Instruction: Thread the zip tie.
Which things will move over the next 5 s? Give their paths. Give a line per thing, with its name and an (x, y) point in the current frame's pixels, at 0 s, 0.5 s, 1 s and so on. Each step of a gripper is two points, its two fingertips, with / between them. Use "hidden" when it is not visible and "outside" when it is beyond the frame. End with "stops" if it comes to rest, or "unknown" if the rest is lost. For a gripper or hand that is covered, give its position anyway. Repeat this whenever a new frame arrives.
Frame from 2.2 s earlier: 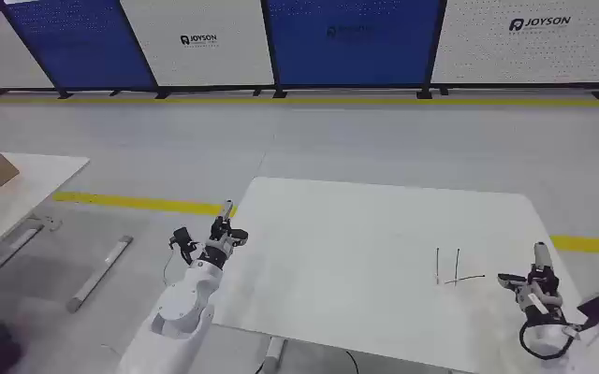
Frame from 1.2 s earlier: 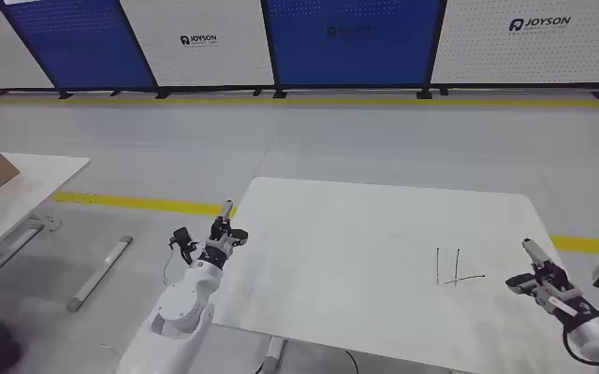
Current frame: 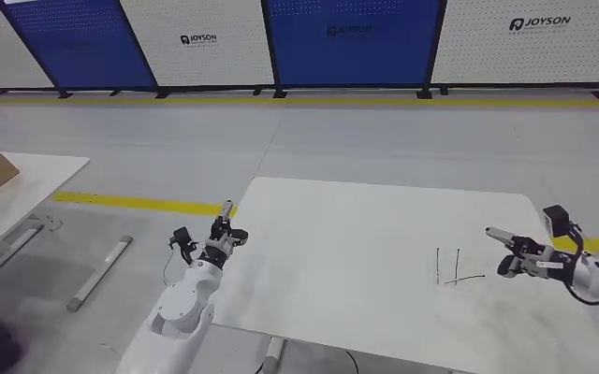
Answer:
black zip tie: (465, 279) (465, 279) (465, 279) (465, 279) (465, 279) (465, 279) (465, 278) (470, 272) (470, 271) (438, 262) (393, 241)
robot's right gripper: (488, 230)/(499, 266) (482, 247)/(498, 278) (480, 246)/(498, 277) (480, 262)/(500, 287) (474, 265)/(495, 289) (474, 268)/(486, 285) (477, 273)/(482, 280) (481, 273)/(482, 273) (487, 271)/(487, 271) (457, 264)/(457, 264) (403, 240)/(403, 241)

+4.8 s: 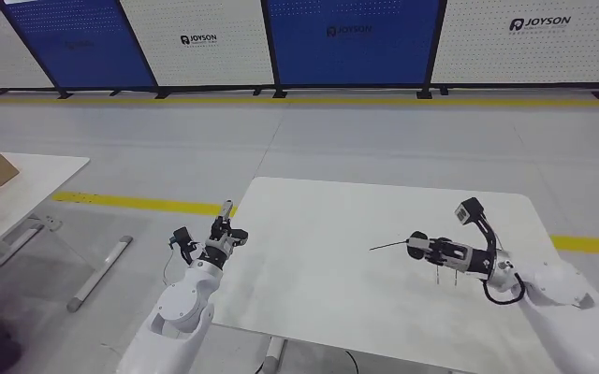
black zip tie: (392, 244) (394, 236) (385, 230) (375, 236) (365, 241) (363, 242) (361, 244) (359, 245) stops
robot's left gripper: (241, 230)/(229, 198) (241, 230)/(229, 198) (288, 244)/(291, 217) (301, 252)/(308, 226) (323, 260)/(336, 236) (345, 272)/(351, 238) (352, 264)/(350, 228) (354, 264)/(352, 228) (359, 259)/(357, 223) (363, 253)/(361, 217) (361, 239)/(361, 231)
robot's right gripper: (406, 242)/(406, 242) (407, 234)/(407, 235) (401, 232)/(401, 232) (393, 234)/(392, 234) (376, 242)/(376, 242) (376, 242)/(376, 242) (371, 247)/(371, 247) stops

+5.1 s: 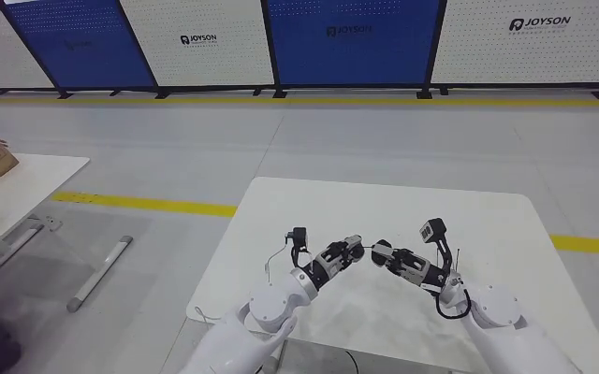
black zip tie: (358, 247) (358, 247) (358, 247) (358, 247) (357, 247) (350, 244) (336, 240) (326, 239) (304, 242) (306, 241) (314, 239)
robot's left gripper: (361, 240)/(362, 233) (361, 242)/(362, 238) (362, 241)/(362, 240) (359, 254)/(364, 237) (363, 243)/(363, 243) (364, 244)/(364, 244) (343, 235)/(343, 235) (335, 237)/(335, 237) (313, 234)/(312, 234) (313, 231)/(313, 231) (321, 237)/(321, 237)
robot's right gripper: (371, 247)/(371, 247) (371, 247)/(371, 247) (371, 247)/(371, 247) (371, 247)/(371, 247) (371, 247)/(371, 247) (371, 246)/(368, 252) (404, 236)/(387, 262) stops

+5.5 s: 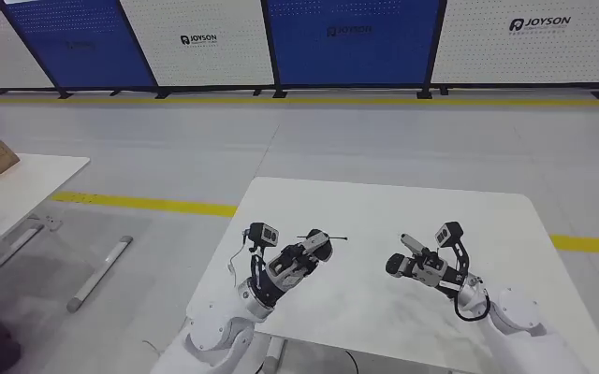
black zip tie: (322, 237) (332, 243) (341, 247) stops
robot's left gripper: (329, 232)/(328, 232) (344, 241)/(344, 241) stops
robot's right gripper: (404, 236)/(387, 262) (404, 236)/(387, 262) (402, 235)/(387, 261) (406, 253)/(426, 267) (406, 254)/(428, 268) (403, 258)/(433, 267) (426, 244)/(467, 254) (442, 237)/(486, 257) (434, 237)/(481, 256) (428, 251)/(481, 260) (428, 253)/(481, 263)

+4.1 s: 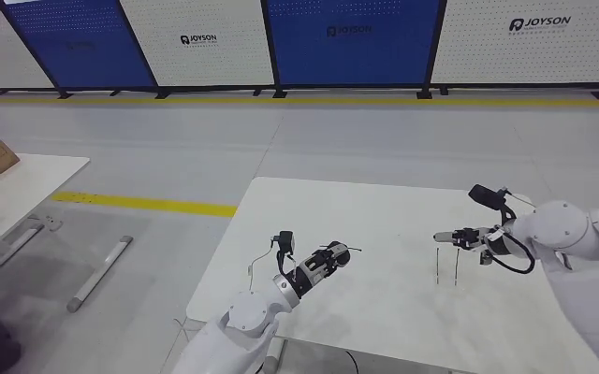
robot's right gripper: (434, 237)/(481, 256) (427, 252)/(480, 261) (428, 252)/(481, 263) (427, 255)/(480, 264) (437, 259)/(474, 265) (445, 262)/(469, 267) (443, 265)/(465, 269) (446, 265)/(463, 269) (446, 266)/(462, 269) (453, 268)/(454, 268) (451, 262)/(451, 262)

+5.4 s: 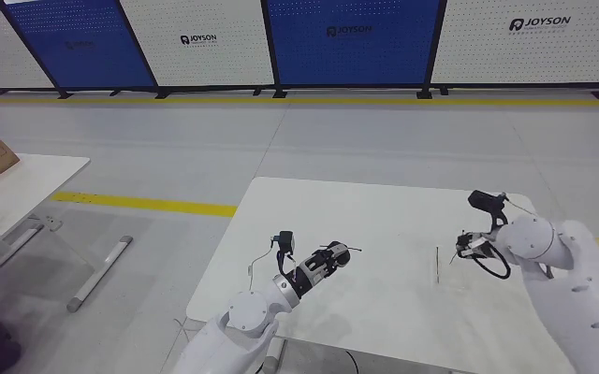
black zip tie: (458, 247) (458, 255) (442, 256) (414, 253) (409, 249) (409, 232) (409, 232) (409, 232) (407, 224) stops
robot's right gripper: (456, 247)/(457, 247) (464, 254)/(465, 254) (440, 249)/(440, 249) (408, 251)/(408, 251) (405, 236)/(406, 236) (405, 228)/(405, 228) (405, 228)/(405, 228) (405, 228)/(405, 228) (406, 218)/(407, 218) (404, 219)/(404, 219) (392, 225)/(392, 225)

